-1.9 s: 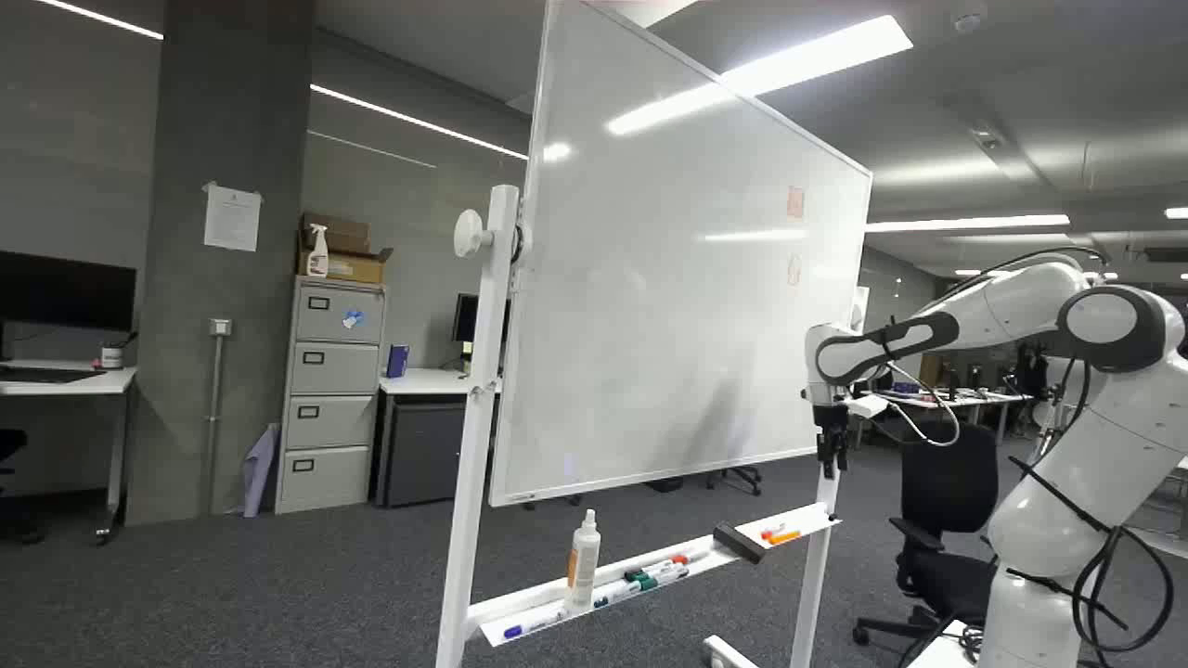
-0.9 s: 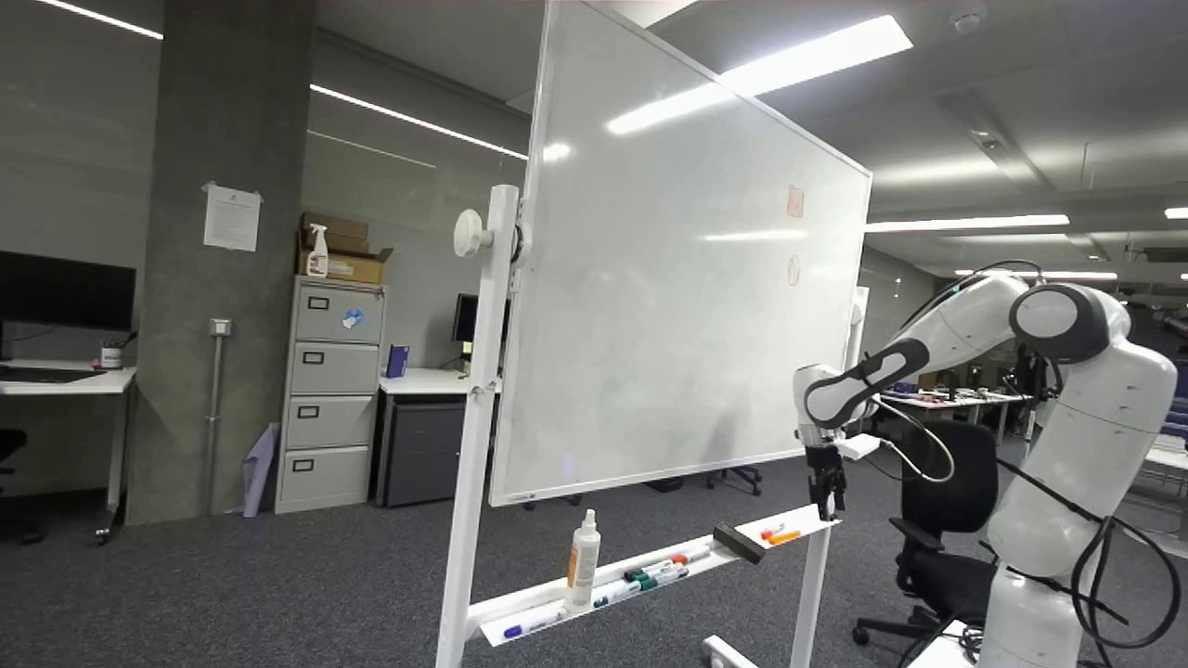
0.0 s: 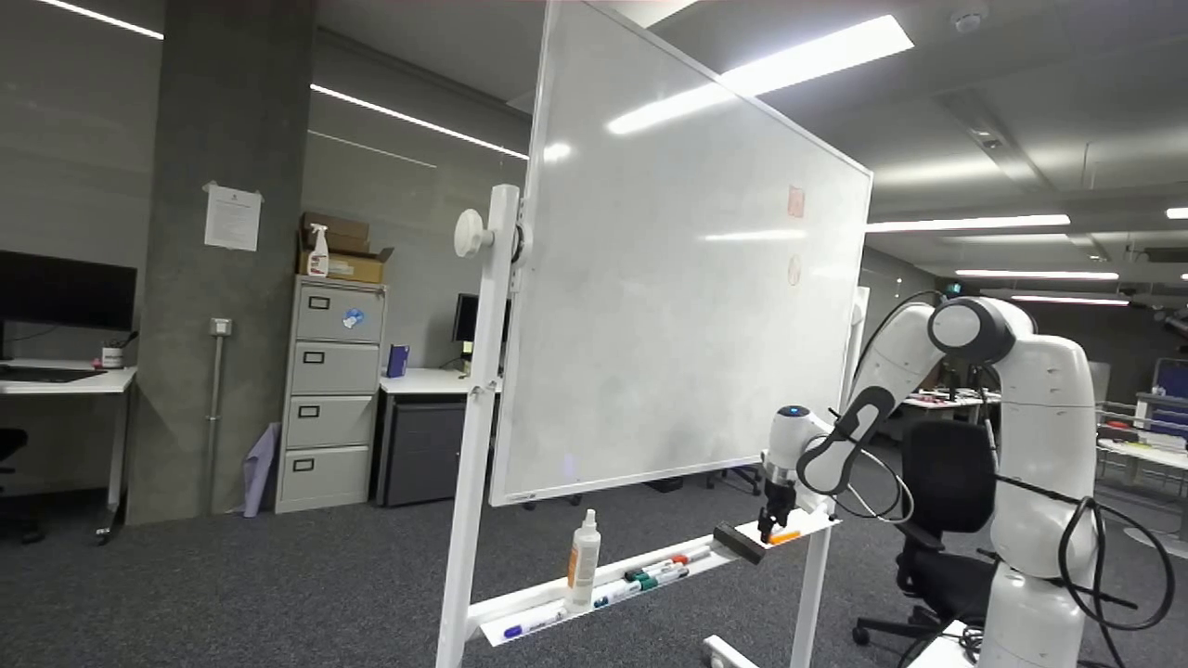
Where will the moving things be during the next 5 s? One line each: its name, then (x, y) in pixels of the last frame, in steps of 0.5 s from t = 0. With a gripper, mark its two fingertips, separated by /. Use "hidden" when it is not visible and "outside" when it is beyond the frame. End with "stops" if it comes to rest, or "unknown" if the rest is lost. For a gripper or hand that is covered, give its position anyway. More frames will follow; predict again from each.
gripper: (780, 525)/(764, 541) (779, 525)/(763, 541) (778, 525)/(763, 542) (770, 524)/(755, 543) (761, 527)/(743, 544) (752, 524)/(735, 542) (748, 530)/(732, 549) (742, 534)/(732, 546) (744, 535)/(733, 546) (747, 535)/(735, 548) (756, 536)/(739, 554)

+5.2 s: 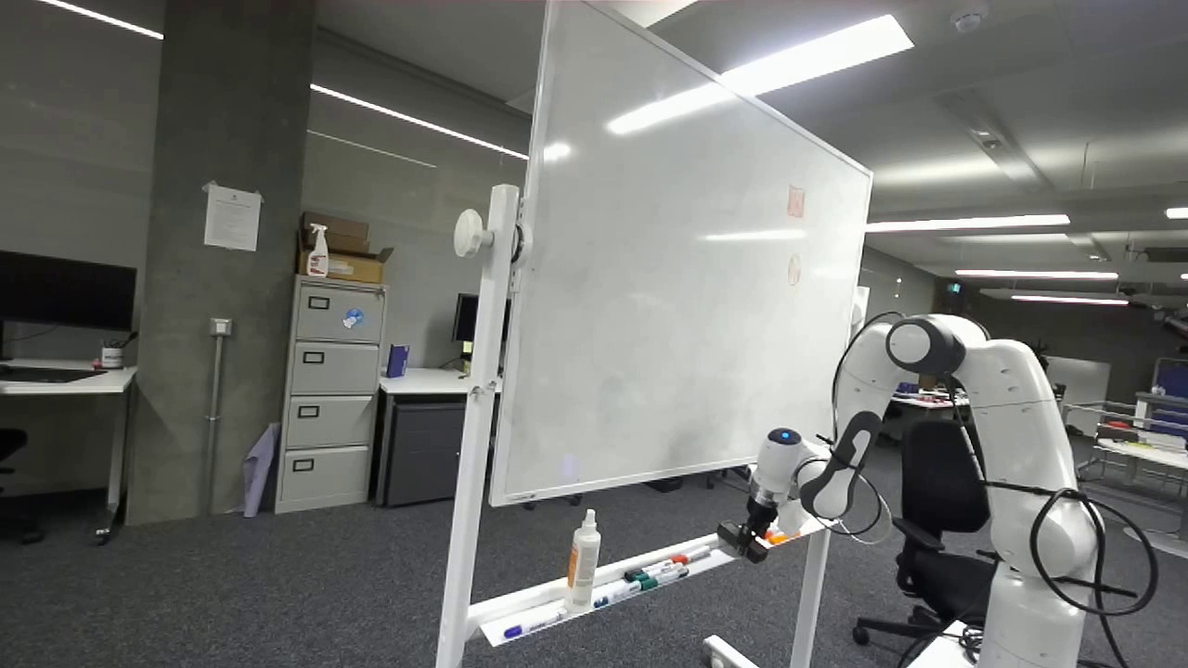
black whiteboard eraser: (741, 542) (741, 542) (741, 542) (741, 542) (744, 542) (758, 540) (763, 508) (767, 476) (783, 439) (812, 397) (817, 395)
gripper: (758, 537)/(741, 553) (753, 537)/(735, 551) (749, 536)/(732, 547) (745, 539)/(733, 545) (746, 539)/(736, 544) (759, 538)/(752, 547) (772, 532)/(767, 542) (771, 491)/(766, 503) (778, 429)/(769, 439) (815, 392)/(802, 398) (819, 391)/(806, 396)

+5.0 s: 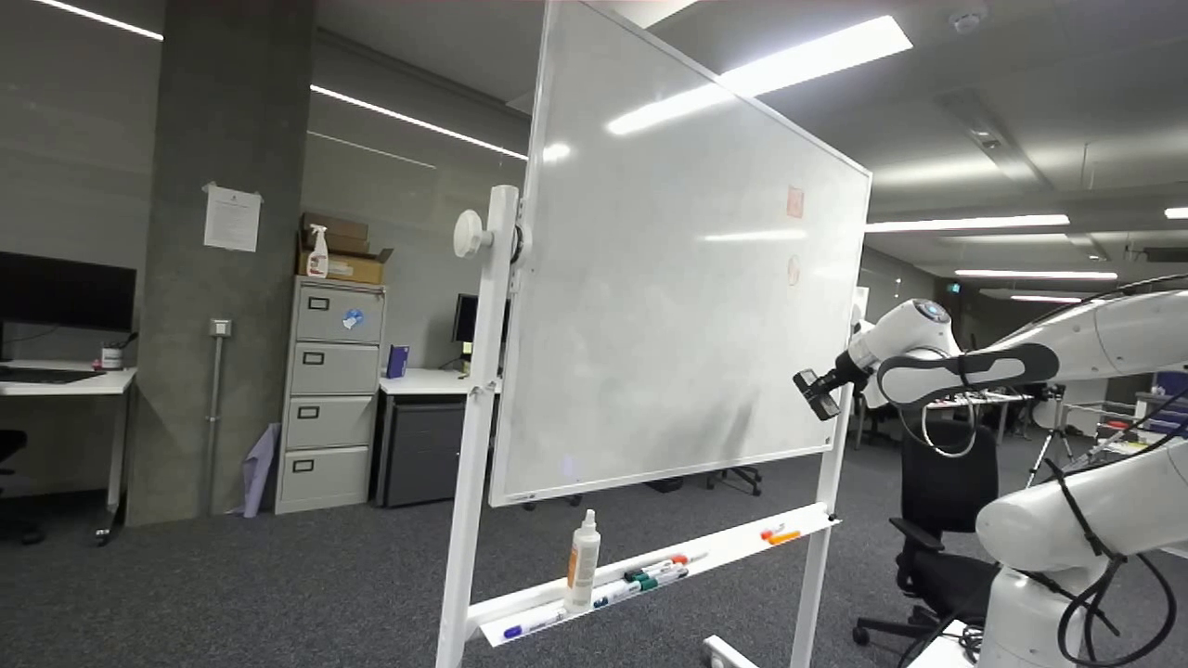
black whiteboard eraser: (817, 395) (817, 395) (819, 372) (819, 330) (816, 314) (814, 311) (808, 298) (794, 288) (795, 281) (797, 273) (800, 265)
gripper: (819, 391)/(806, 396) (819, 391)/(806, 396) (824, 365)/(810, 370) (824, 324)/(809, 328) (820, 310)/(806, 314) (819, 310)/(805, 313) (811, 295)/(797, 296) (797, 288)/(784, 288) (797, 276)/(785, 274) (804, 268)/(793, 265) (805, 267)/(794, 263)

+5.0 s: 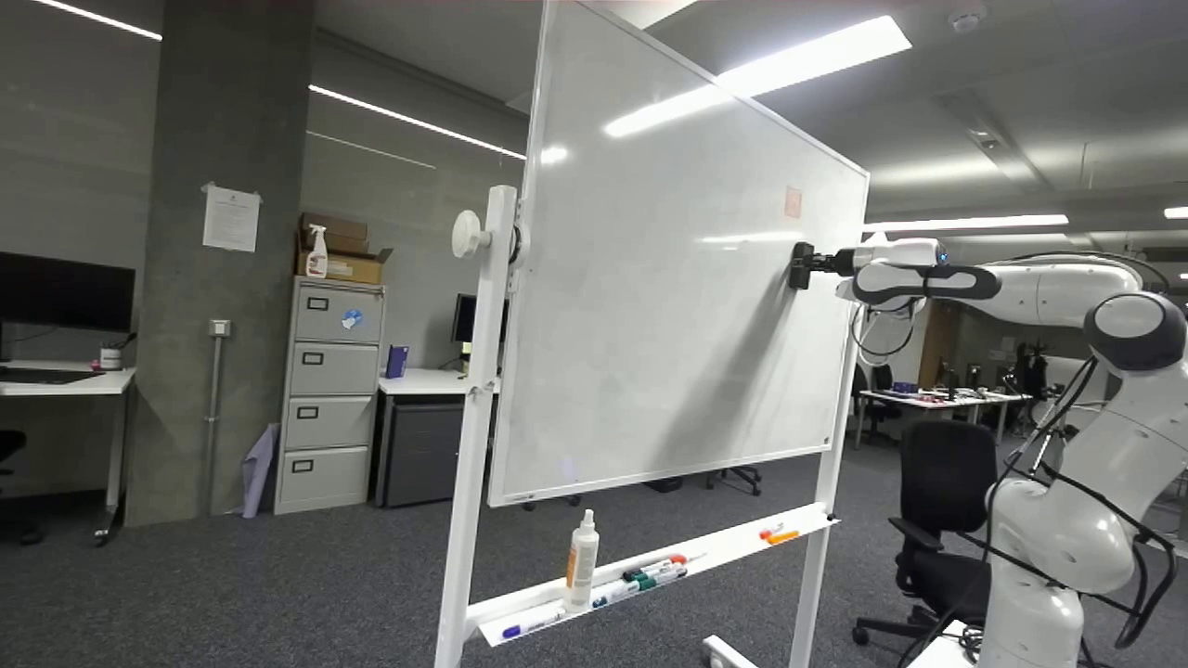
black whiteboard eraser: (800, 265) (796, 265) (787, 263) (783, 266) (795, 274) (806, 282) (809, 284) (797, 274) (783, 262) (772, 257) (781, 264)
gripper: (805, 267)/(794, 263) (803, 265)/(791, 263) (789, 263)/(779, 262) (784, 262)/(774, 262) (790, 266)/(779, 265) (814, 283)/(803, 281) (817, 286)/(805, 284) (803, 273)/(792, 271) (781, 259)/(771, 259) stops

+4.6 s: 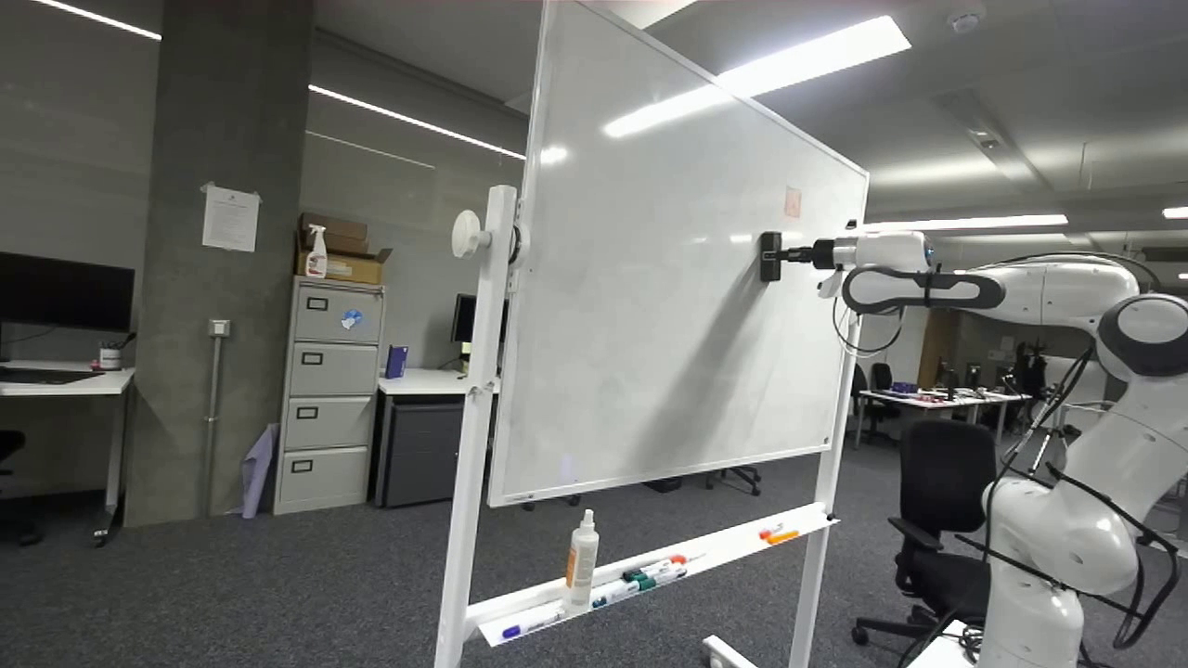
black whiteboard eraser: (770, 256) (783, 266) (796, 275) (804, 276) (809, 270) (804, 234) (809, 203) (808, 194) (806, 193) (801, 196) (794, 202)
gripper: (774, 255)/(764, 256) (782, 260)/(772, 260) (801, 273)/(790, 272) (814, 281)/(802, 279) (815, 271)/(803, 268) (809, 233)/(798, 232) (814, 203)/(802, 200) (812, 193)/(799, 191) (812, 193)/(799, 191) (809, 196)/(796, 193) (801, 203)/(788, 201)

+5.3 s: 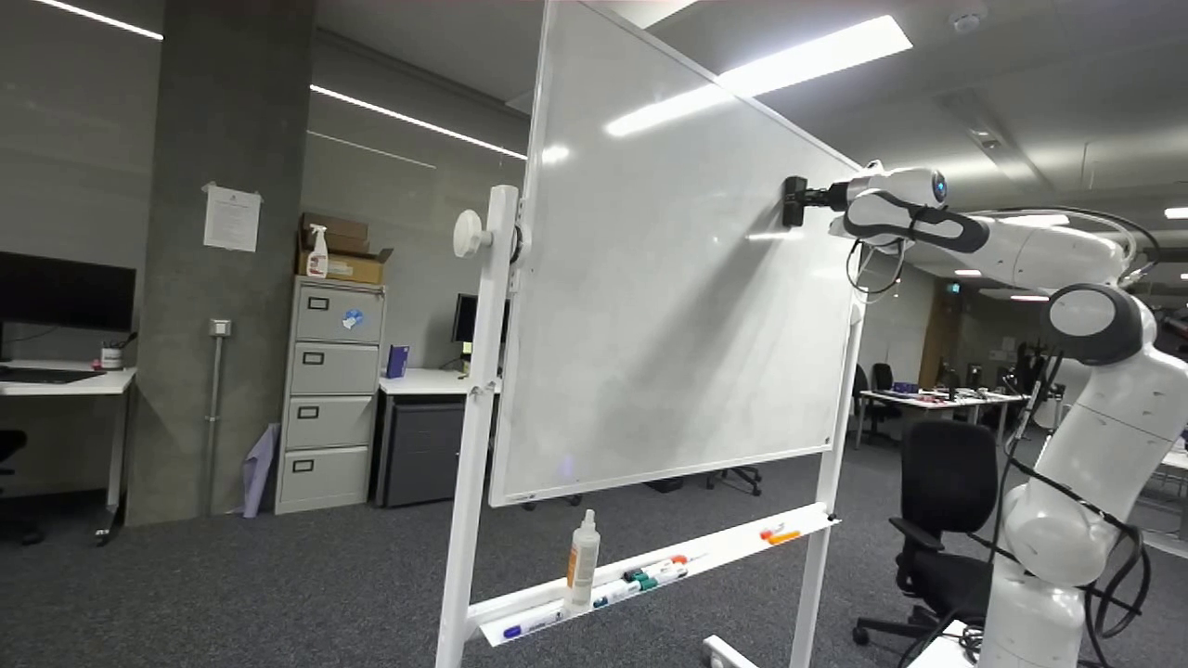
gripper: (799, 202)/(787, 199) (805, 199)/(793, 196) (819, 205)/(807, 202) (812, 199)/(799, 196) (792, 189)/(781, 188) (778, 183)/(768, 183) (782, 184)/(772, 184) (801, 193)/(791, 193) (819, 201)/(807, 200) (814, 200)/(802, 199) (792, 188)/(781, 189)

